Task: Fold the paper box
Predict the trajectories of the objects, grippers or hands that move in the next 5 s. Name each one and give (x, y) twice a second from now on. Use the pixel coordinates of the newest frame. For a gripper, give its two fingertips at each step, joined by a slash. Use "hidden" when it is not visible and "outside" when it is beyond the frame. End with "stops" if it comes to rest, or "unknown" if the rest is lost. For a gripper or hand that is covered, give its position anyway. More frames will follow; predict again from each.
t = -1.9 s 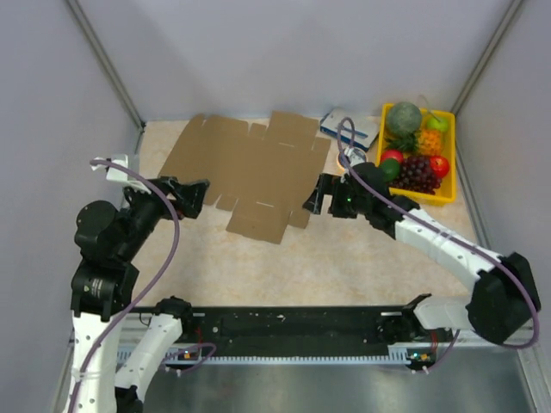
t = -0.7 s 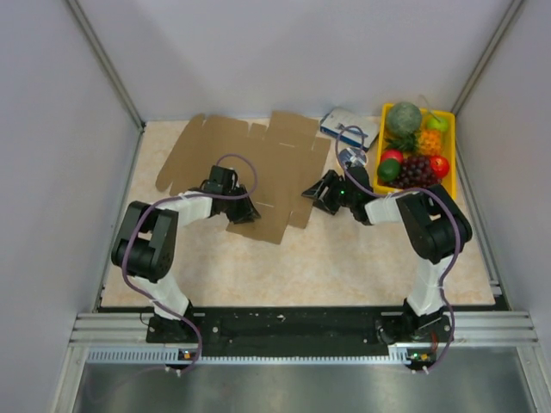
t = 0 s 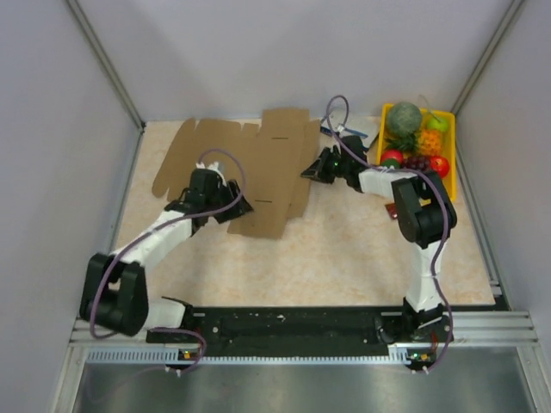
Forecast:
brown cardboard box blank: (241, 169) (266, 158) (266, 179) (266, 195) (276, 195) (292, 197) (299, 197) (297, 199) (294, 202) (292, 204) (290, 207)
robot's left gripper: (239, 215)/(252, 209) (220, 110)/(249, 118) (214, 83)/(241, 100) (229, 100)/(239, 110) (239, 118)/(239, 118) (242, 119)/(242, 119) (238, 126)/(244, 129) (227, 83)/(234, 85) (267, 108)/(267, 111) (285, 115)/(286, 118) (288, 123)/(288, 123)
robot's right gripper: (302, 175)/(302, 175) (318, 144)/(318, 144) (323, 162)/(323, 162) (329, 161)/(329, 161) (322, 150)/(327, 144) (306, 135)/(314, 126) (308, 122)/(308, 122) (300, 132)/(300, 132) (297, 134)/(297, 134) (295, 131)/(295, 131) (299, 141)/(304, 130)

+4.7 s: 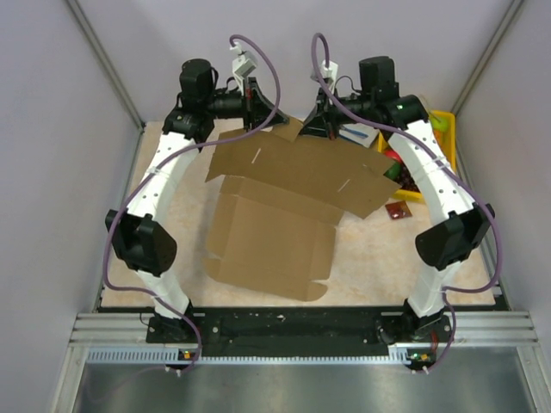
brown cardboard box blank: (292, 206) (288, 208) (287, 210) (284, 212) (279, 205) (285, 199) (286, 199) (291, 199) (289, 208) (290, 218) (286, 226)
robot's left gripper: (288, 119)/(288, 119) (289, 125)/(289, 125) (288, 127)/(288, 127) (285, 127)/(285, 127) (218, 110)/(232, 113) (219, 169)/(222, 165) (235, 168)/(236, 167) (246, 174)/(250, 174) (237, 179)/(240, 179) (243, 190)/(246, 189) (238, 199)/(244, 196)
robot's right gripper: (295, 132)/(295, 132) (302, 148)/(307, 133) (294, 138)/(296, 130) (299, 155)/(303, 141) (309, 148)/(309, 147) (317, 144)/(317, 143) (317, 140)/(317, 140) (320, 140)/(320, 140) (316, 141)/(316, 140) (305, 149)/(305, 149) (296, 171)/(296, 171)

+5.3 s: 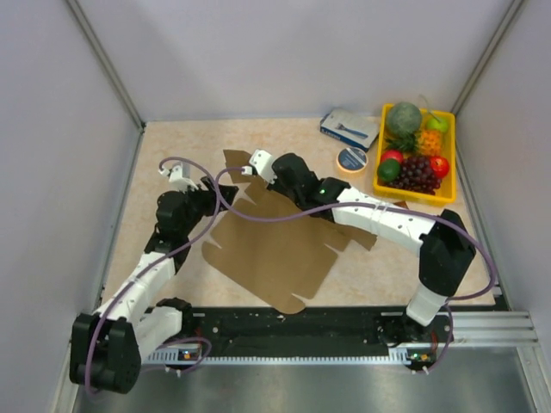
brown cardboard box blank: (281, 231) (281, 232) (280, 232) (271, 230) (264, 228) (260, 228) (264, 228) (278, 229) (293, 230) (299, 230) (302, 230)
robot's left gripper: (222, 191)/(237, 187) (233, 180)/(249, 183) (246, 170)/(246, 170) (235, 168)/(235, 168) (228, 169)/(228, 169) (225, 171)/(225, 171) (223, 172)/(223, 172) (192, 182)/(211, 176) (180, 203)/(194, 193) (208, 185)/(214, 182) (220, 200)/(228, 197)
robot's right gripper: (289, 177)/(289, 176) (286, 179)/(287, 179) (280, 193)/(293, 174) (291, 185)/(323, 192) (276, 175)/(285, 200) (273, 167)/(277, 184) (276, 173)/(276, 175) (297, 174)/(297, 174) (308, 173)/(308, 174) stops

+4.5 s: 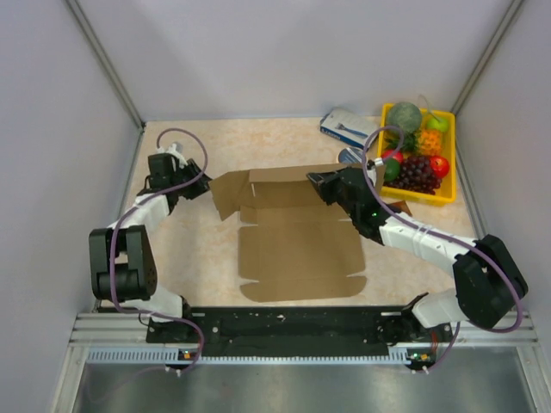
brown cardboard box blank: (299, 230) (302, 230) (302, 231) (301, 231) (301, 231) (302, 231) (304, 231) (309, 231) (314, 237) (319, 244) (318, 245)
robot's left gripper: (211, 187)/(216, 183) (220, 199)/(228, 196) (220, 221)/(222, 220) (244, 239)/(244, 239) (238, 237)/(238, 237) (210, 206)/(236, 196) (219, 201)/(228, 199) (242, 201)/(242, 201) (244, 209)/(244, 209) (251, 218)/(251, 218) (242, 218)/(248, 216)
robot's right gripper: (310, 174)/(310, 175) (312, 176)/(312, 176) (311, 176)/(312, 176) (312, 177)/(312, 178) (314, 179)/(314, 179) (314, 178)/(315, 178) (314, 178)/(314, 178) (316, 176)/(316, 176) (318, 178)/(319, 178) (328, 195)/(329, 195) (329, 197)/(329, 197)

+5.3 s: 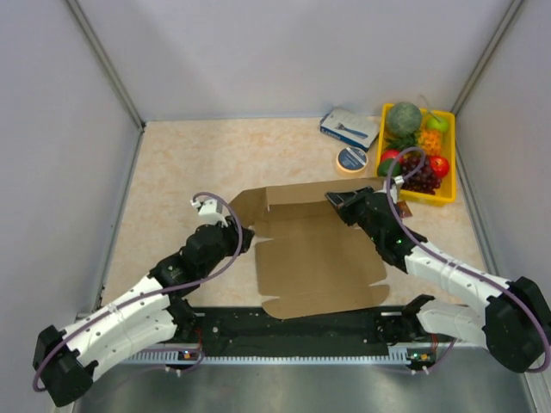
brown cardboard box blank: (317, 245) (319, 245) (319, 245) (318, 245) (316, 244) (314, 241) (307, 226) (298, 203) (297, 199) stops
robot's left gripper: (244, 232)/(252, 231) (252, 233)/(256, 231) (255, 228)/(266, 223) (251, 228)/(263, 223) (244, 238)/(258, 234) (232, 235)/(245, 230) (222, 216)/(233, 212) (218, 219)/(228, 214) (238, 214)/(250, 210) (237, 199)/(251, 192) (241, 193)/(255, 185)
robot's right gripper: (328, 195)/(328, 195) (328, 194)/(328, 194) (328, 194)/(329, 194) (328, 193)/(328, 194) (326, 194)/(326, 195) (323, 189)/(323, 189) (316, 171)/(316, 171) (308, 148)/(308, 149) stops

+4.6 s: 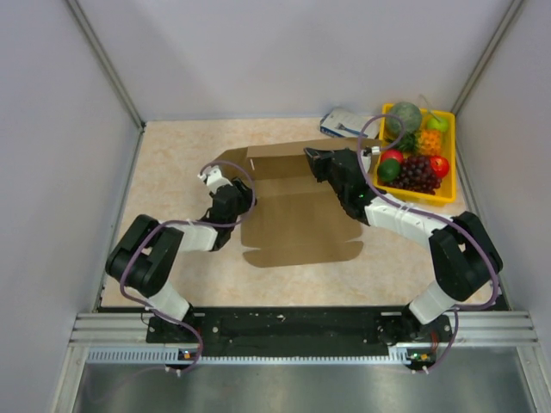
brown cardboard box blank: (297, 199) (297, 199) (297, 199) (289, 208) (286, 218) (291, 224) (295, 225) (296, 225) (297, 225) (300, 225) (313, 233)
robot's left gripper: (239, 197)/(252, 190) (239, 196)/(254, 187) (241, 196)/(252, 188) (245, 190)/(245, 190) (238, 197)/(238, 197) (249, 208)/(257, 206) (251, 206)/(261, 205) (201, 193)/(219, 184) (225, 191)/(226, 191) (239, 197)/(239, 197) (251, 209)/(251, 209)
robot's right gripper: (306, 150)/(306, 150) (306, 150)/(306, 150) (306, 150)/(306, 150) (301, 159)/(301, 159) (297, 169)/(297, 169) (306, 177)/(306, 177) (308, 179)/(308, 179) (310, 178)/(310, 178) (310, 177)/(310, 177) (311, 177)/(311, 177) (318, 179)/(319, 179)

